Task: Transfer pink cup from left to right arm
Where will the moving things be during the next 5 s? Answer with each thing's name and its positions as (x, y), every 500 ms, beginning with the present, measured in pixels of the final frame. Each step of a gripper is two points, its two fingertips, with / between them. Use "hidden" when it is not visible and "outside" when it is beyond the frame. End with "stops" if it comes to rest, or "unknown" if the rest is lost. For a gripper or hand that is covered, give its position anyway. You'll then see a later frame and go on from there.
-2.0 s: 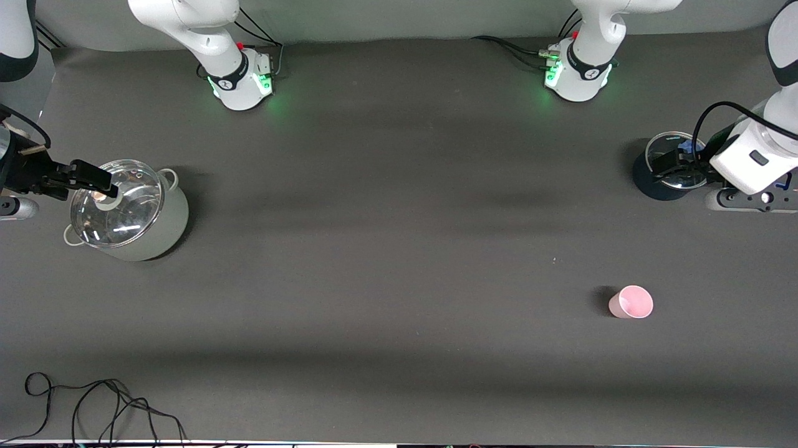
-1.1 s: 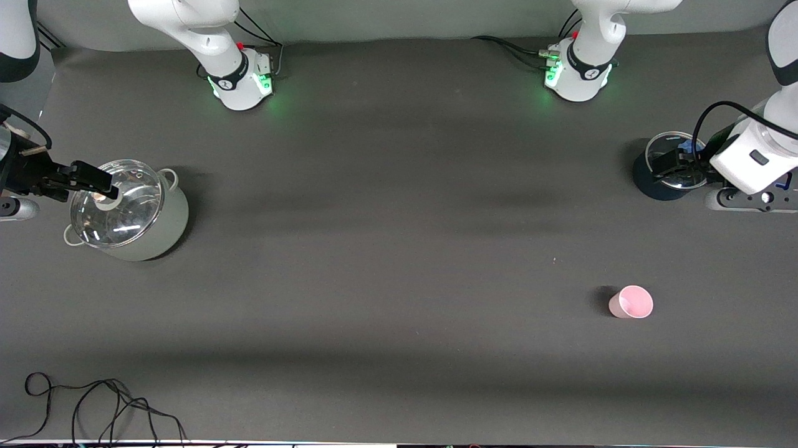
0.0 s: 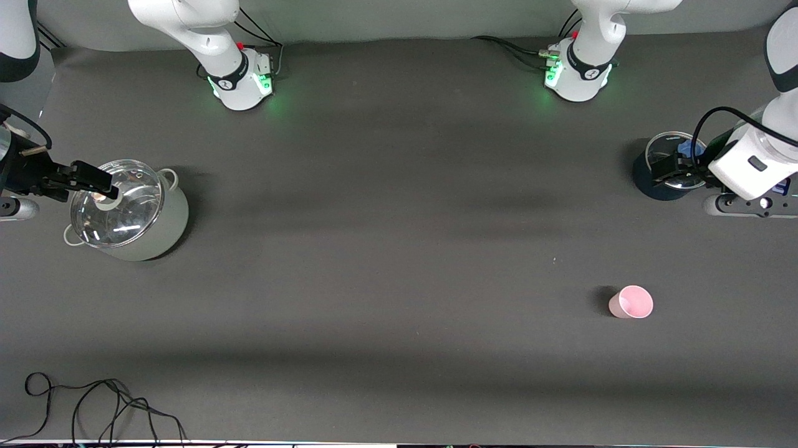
robot's left gripper: (655, 182)/(705, 184) (686, 202)/(738, 211) (712, 218)/(752, 242) (723, 235)/(747, 270) (719, 250)/(735, 288) (705, 256)/(720, 294) (680, 261)/(696, 295) (663, 271)/(680, 304) (636, 283)/(653, 315) (622, 281)/(636, 313) (608, 286)/(622, 318)

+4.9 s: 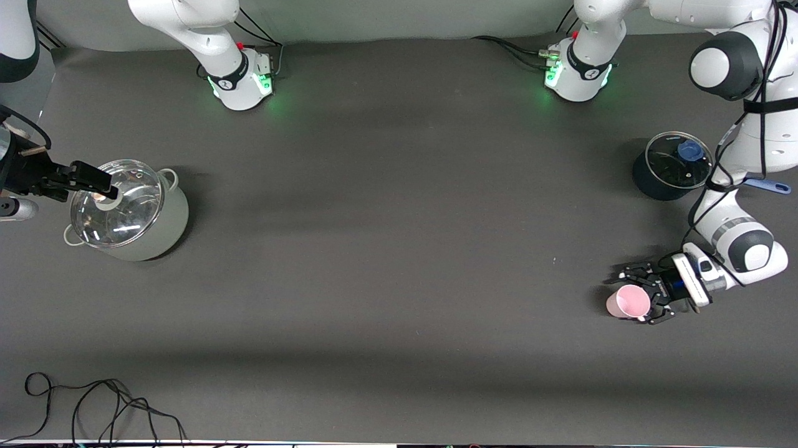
pink cup: (628, 301) (627, 301) (627, 299) (628, 310) (567, 291) (475, 249) (394, 193) (364, 175) (365, 177) stops
robot's left gripper: (611, 285)/(626, 318) (607, 288)/(619, 317) (608, 293)/(619, 316) (607, 299)/(618, 323) (547, 274)/(554, 301) (467, 237)/(473, 268) (387, 185)/(391, 217) (359, 170)/(365, 201) (360, 173)/(367, 204) stops
robot's right gripper: (69, 197)/(114, 195) (69, 197)/(115, 195) (69, 197)/(115, 195) (69, 197)/(115, 195) (69, 197)/(115, 195) (69, 197)/(114, 195) (88, 186)/(125, 198) (164, 151)/(185, 186) (256, 107)/(269, 150) (326, 113)/(334, 160) (348, 128)/(351, 175)

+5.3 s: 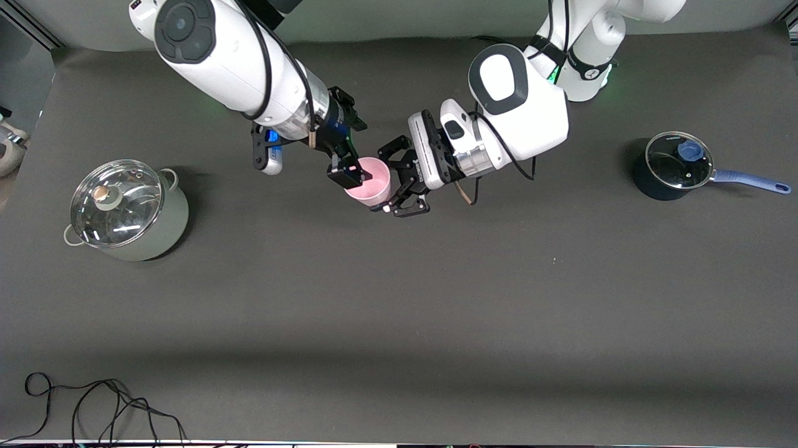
pink cup: (368, 182) (368, 182) (368, 181) (369, 180) (350, 185) (300, 195) (221, 212) (204, 233) (197, 250) (206, 254) (215, 257)
robot's left gripper: (361, 177)/(369, 208) (362, 178)/(369, 209) (360, 176)/(368, 207) (363, 175)/(372, 212) (377, 181)/(389, 224) (457, 192)/(462, 236) (564, 178)/(571, 220) (636, 171)/(661, 202) (665, 178)/(708, 190) (682, 182)/(734, 186) (663, 186)/(715, 189)
robot's right gripper: (362, 131)/(367, 177) (367, 145)/(369, 168) (368, 160)/(368, 161) (368, 160)/(368, 161) (366, 165)/(366, 166) (294, 177)/(295, 178) (202, 202)/(203, 202) (143, 221)/(144, 221) (189, 244)/(190, 244) (208, 248)/(208, 248) (199, 249)/(215, 252)

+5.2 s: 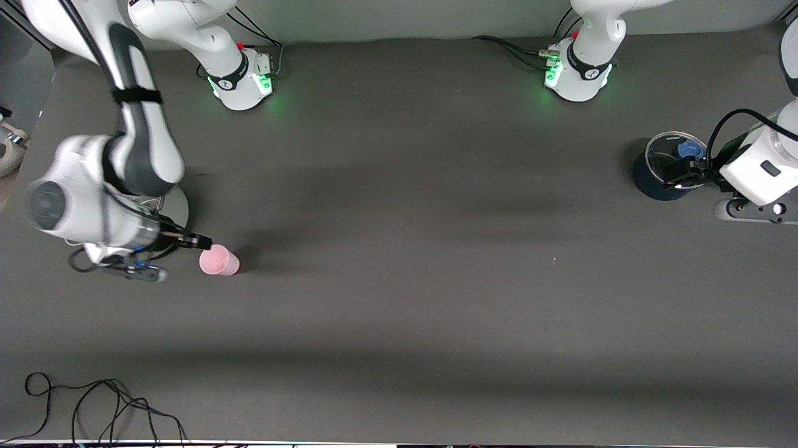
robot's right gripper: (180, 240)/(207, 245) (99, 212)/(140, 219) (70, 204)/(115, 212) (73, 201)/(118, 208) (62, 199)/(105, 207) (54, 183)/(96, 190) (46, 189)/(92, 188) (48, 189)/(95, 187) (57, 191)/(103, 189) (58, 191)/(104, 189) (72, 190)/(117, 191)

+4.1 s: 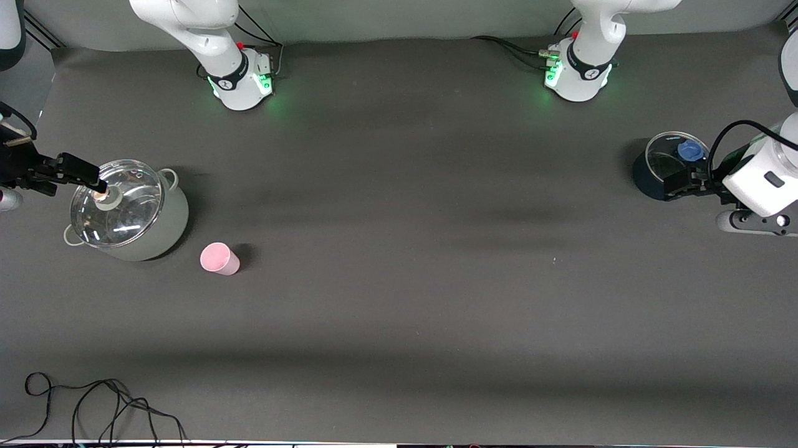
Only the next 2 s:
robot's right gripper: (57, 191)/(103, 189) (63, 190)/(109, 190) (69, 193)/(115, 194) (71, 198)/(116, 199) (82, 195)/(127, 196)

